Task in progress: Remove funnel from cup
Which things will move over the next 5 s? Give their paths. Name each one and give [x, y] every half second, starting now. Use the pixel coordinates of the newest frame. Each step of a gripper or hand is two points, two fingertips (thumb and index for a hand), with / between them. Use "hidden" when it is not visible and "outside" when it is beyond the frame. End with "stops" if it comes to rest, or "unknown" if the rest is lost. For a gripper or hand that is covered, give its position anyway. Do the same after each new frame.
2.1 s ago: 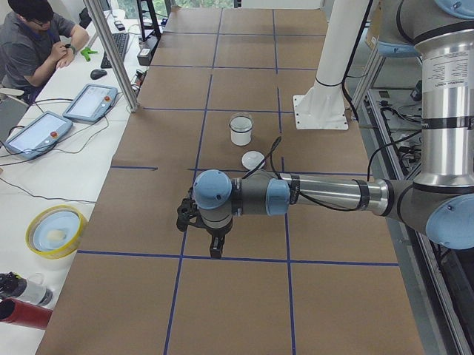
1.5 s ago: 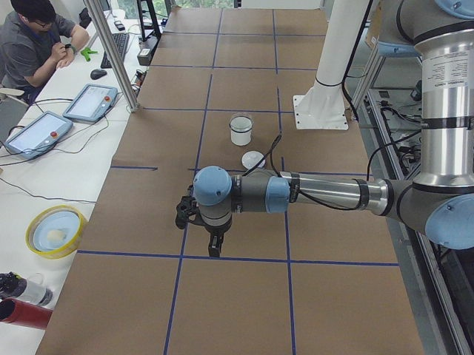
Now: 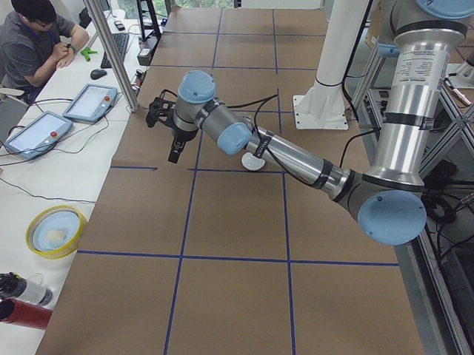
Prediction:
clear glass funnel: [241, 121] [241, 121] [241, 121] [241, 121] [241, 121] [239, 118] [227, 108] [206, 103] [186, 121] [166, 138] [162, 144]
human hand on the left: [64, 46]/[67, 50] [63, 46]/[67, 50] [63, 46]/[67, 50] [63, 46]/[67, 51] [63, 46]/[67, 51] [63, 46]/[67, 51] [63, 46]/[67, 50] [64, 46]/[68, 50] [66, 46]/[71, 49] [68, 46]/[74, 48] [70, 46]/[77, 48]
robot's left gripper: [174, 160]/[182, 138] [203, 127]/[206, 108] [229, 114]/[228, 100] [238, 120]/[237, 109] [240, 119]/[240, 114] [240, 113]/[240, 113] [228, 100]/[228, 99] [199, 88]/[199, 87] [166, 105]/[166, 104] [155, 132]/[155, 131] [157, 136]/[156, 135]

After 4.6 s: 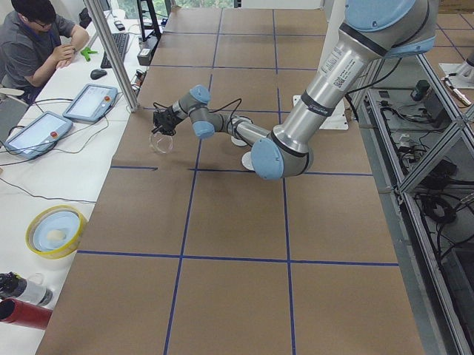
green-handled reacher tool: [92, 44] [92, 44] [92, 44] [92, 44] [86, 43] [76, 40] [68, 37] [64, 33] [59, 29] [51, 26] [42, 23]
human hand on the left: [68, 46]/[75, 48] [70, 45]/[78, 48] [74, 46]/[82, 48] [79, 49]/[86, 49] [74, 51]/[81, 51] [63, 52]/[70, 54] [54, 53]/[60, 56] [51, 53]/[59, 57] [47, 52]/[56, 57] [39, 50]/[48, 54] [32, 47]/[40, 51]
human hand on the right: [61, 59]/[57, 67] [61, 60]/[57, 67] [62, 58]/[58, 65] [64, 51]/[61, 58] [57, 45]/[54, 53] [44, 40]/[42, 48] [33, 35]/[31, 42] [27, 32]/[27, 39] [23, 29]/[24, 36] [27, 28]/[29, 35] [32, 27]/[33, 34]
robot's left gripper: [155, 134]/[154, 133] [159, 138]/[155, 134] [165, 134]/[156, 117] [187, 119]/[182, 101] [225, 119]/[222, 102] [255, 129]/[254, 114] [254, 149]/[253, 134] [256, 165]/[256, 150] [256, 164]/[256, 149] stops

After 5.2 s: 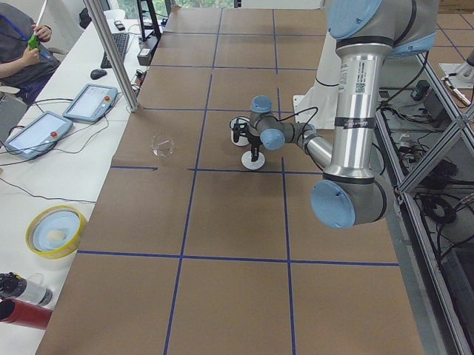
white round lid: [253, 160] [252, 159] [250, 156] [248, 149] [245, 125] [243, 108] [241, 113] [240, 119] [242, 121] stops
green-handled reacher tool: [39, 22] [30, 22] [24, 21] [23, 19] [23, 18] [24, 18] [24, 18] [24, 18] [31, 18] [41, 18] [35, 19]
human hand on the left: [29, 47]/[37, 50] [23, 42]/[31, 45] [20, 38]/[27, 41] [21, 38]/[29, 40] [20, 38]/[28, 40] [19, 38]/[28, 41] [20, 38]/[28, 40] [21, 38]/[29, 40] [26, 41]/[34, 43] [33, 44]/[41, 47] [30, 45]/[39, 46]
human hand on the right: [33, 27]/[35, 33] [25, 25]/[23, 27] [19, 23]/[15, 22] [19, 22]/[15, 20] [18, 21]/[14, 20] [18, 21]/[14, 20] [18, 21]/[14, 20] [18, 21]/[15, 19] [23, 14]/[20, 11] [28, 6]/[27, 1] [26, 11]/[24, 8]
robot's left gripper: [254, 162]/[254, 153] [253, 160]/[254, 154] [251, 159]/[251, 152] [248, 150]/[248, 144] [248, 120]/[247, 114] [242, 105]/[241, 100] [239, 113]/[238, 108] [240, 118]/[239, 114] [244, 119]/[243, 114] stops

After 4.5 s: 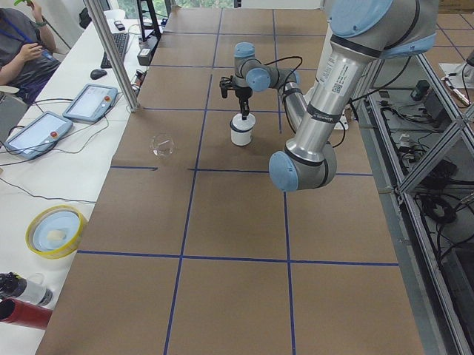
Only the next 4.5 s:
green-handled reacher tool: [41, 18] [35, 19] [30, 20] [28, 20] [29, 20] [31, 21] [29, 21] stops
human hand on the left: [33, 44]/[41, 47] [30, 45]/[39, 46] [28, 45]/[38, 45] [26, 45]/[36, 44] [25, 44]/[34, 42] [23, 42]/[32, 41] [25, 42]/[33, 42] [28, 44]/[36, 43] [31, 46]/[39, 46] [34, 49]/[41, 48]
human hand on the right: [28, 6]/[27, 1] [26, 11]/[24, 7] [25, 16]/[21, 14] [24, 19]/[20, 18] [26, 21]/[22, 19] [27, 22]/[23, 20] stops
robot's left gripper: [245, 120]/[244, 115] [245, 121]/[244, 116] [244, 122]/[243, 118] [243, 123]/[242, 118] [241, 123]/[239, 112] [234, 119]/[232, 106] [210, 121]/[213, 106] [178, 178]/[189, 158] [198, 244]/[205, 219] [215, 254]/[221, 228]

